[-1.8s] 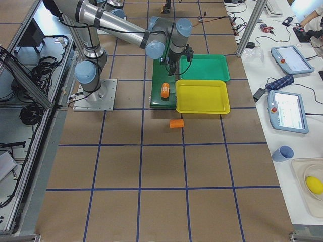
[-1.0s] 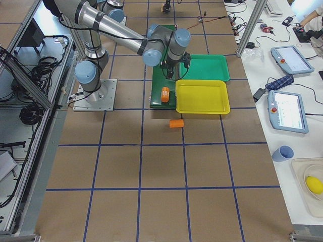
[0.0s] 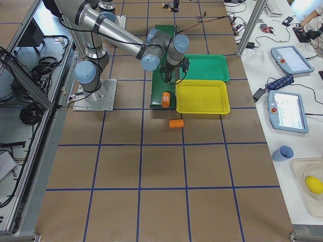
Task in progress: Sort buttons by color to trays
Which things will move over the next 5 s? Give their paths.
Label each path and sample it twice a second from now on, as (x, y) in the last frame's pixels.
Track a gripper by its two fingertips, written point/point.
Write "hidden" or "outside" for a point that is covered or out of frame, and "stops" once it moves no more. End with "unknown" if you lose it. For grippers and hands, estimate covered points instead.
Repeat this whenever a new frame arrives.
orange cylinder with white print: (166, 99) (161, 112) (156, 124) (156, 125) stops
green push button: (165, 70) (165, 72) (165, 75) (165, 77) (165, 79) (165, 81) (167, 81) (183, 72) (197, 70) (206, 72) (206, 72)
green push button: (173, 10) (170, 18) (168, 26) (168, 27) (168, 29) (168, 30) (168, 34) (166, 48) (166, 56) (166, 57) hidden
robot's left gripper: (174, 9)/(174, 12) (171, 20)/(170, 23) (169, 23)/(168, 26) (169, 24)/(169, 27) (173, 15)/(172, 20) (174, 0)/(174, 6) outside/(170, 0) outside/(170, 3) (171, 3)/(170, 6) (169, 2)/(169, 3) outside
robot's right gripper: (166, 69)/(166, 81) (166, 69)/(165, 81) (166, 70)/(165, 82) (166, 72)/(165, 84) (167, 73)/(166, 85) (166, 73)/(165, 85) (167, 78)/(167, 83) (182, 69)/(183, 73) (201, 64)/(202, 67) (198, 63)/(200, 72) (182, 68)/(183, 79)

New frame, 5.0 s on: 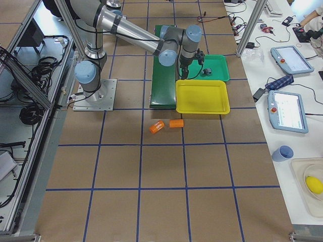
green push button: hidden hidden (165, 65) (165, 67) (165, 69) (165, 71) (165, 72) (165, 74) (165, 76) (165, 78) (165, 80)
yellow push button: hidden hidden (168, 16) (167, 21) (168, 26) (168, 28) (168, 29) (168, 31) (168, 33) (168, 34) (168, 36)
robot's left gripper: outside (174, 6)/(174, 8) (171, 16)/(171, 18) (171, 19)/(171, 21) (172, 23)/(171, 25) (172, 17)/(172, 23) (174, 2)/(174, 8) outside/(169, 1) outside stops
robot's right gripper: (182, 68)/(183, 79) (172, 69)/(173, 81) (169, 71)/(169, 83) (169, 72)/(169, 84) stops

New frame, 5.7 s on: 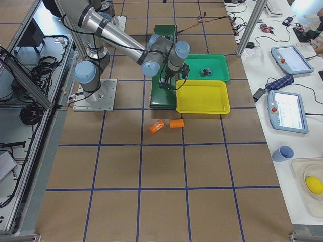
green push button: (165, 83) (175, 80) (186, 77) (192, 75) stops
yellow push button: (168, 38) (168, 49) (168, 59) (168, 65) (168, 67) (168, 69) (167, 71) (167, 73) (167, 75) (167, 77) (167, 79)
robot's left gripper: outside/(164, 2) outside/(162, 4) outside/(162, 4) outside/(162, 2) outside/(162, 2) outside/(162, 3) outside/(162, 4) outside/(163, 2) outside/(161, 2) outside outside
robot's right gripper: (166, 79)/(165, 84) (180, 70)/(180, 76) (193, 63)/(193, 68) (195, 63)/(195, 74) (196, 66)/(196, 77) (183, 69)/(183, 80) (170, 71)/(169, 83) (169, 72)/(166, 84) (170, 73)/(167, 85) stops

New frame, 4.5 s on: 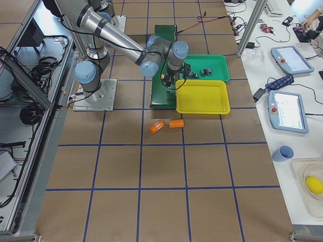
yellow push button: (167, 77) (167, 79) (170, 82) (180, 86) (189, 90) (196, 94) (195, 97) stops
robot's right gripper: (170, 73)/(167, 85) (170, 74)/(167, 85) (170, 76)/(167, 85) (172, 80)/(171, 85) (192, 86)/(191, 91) (197, 88)/(195, 96) (181, 80)/(179, 92) (170, 75)/(168, 86) stops

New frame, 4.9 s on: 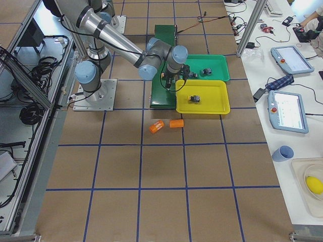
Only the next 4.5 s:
yellow push button: (167, 76) (167, 78) (167, 80) (174, 83) (189, 86) (200, 88) stops
robot's right gripper: (169, 73)/(167, 86) (168, 73)/(166, 86) (168, 74)/(166, 86) (167, 79)/(167, 83) (188, 81)/(188, 86) (197, 77)/(196, 87) (185, 64)/(184, 77) (175, 36)/(173, 47) stops

